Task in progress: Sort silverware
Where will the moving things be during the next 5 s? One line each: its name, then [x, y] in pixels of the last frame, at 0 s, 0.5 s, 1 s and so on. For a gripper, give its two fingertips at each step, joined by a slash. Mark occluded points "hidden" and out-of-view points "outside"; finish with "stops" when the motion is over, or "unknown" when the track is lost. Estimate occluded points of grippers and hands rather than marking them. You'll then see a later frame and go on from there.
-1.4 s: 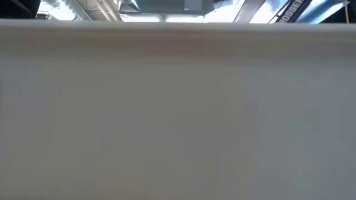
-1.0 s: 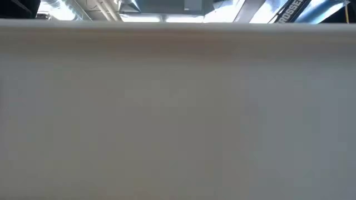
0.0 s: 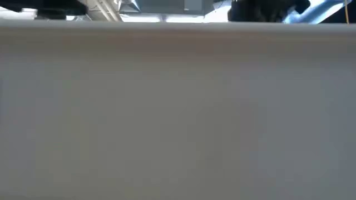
iridescent spoon: hidden hidden hidden hidden hidden hidden hidden [227, 2] [214, 1] [208, 1] [205, 2]

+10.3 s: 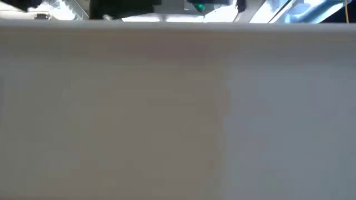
right gripper: [187, 1]/[190, 0] [174, 33]/[179, 37] outside outside outside outside outside outside outside outside outside

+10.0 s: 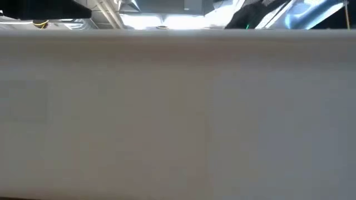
iridescent spoon: hidden hidden [240, 8] [233, 10] [225, 13] [218, 16] [218, 18] [219, 20] [219, 22] stops
right gripper: outside outside [233, 4]/[241, 3] [227, 7]/[235, 6] [221, 10]/[228, 9] [216, 13]/[222, 12] [216, 16]/[222, 15] [217, 19]/[223, 18] [218, 22]/[223, 21] [220, 25]/[225, 23] [220, 25]/[225, 23]

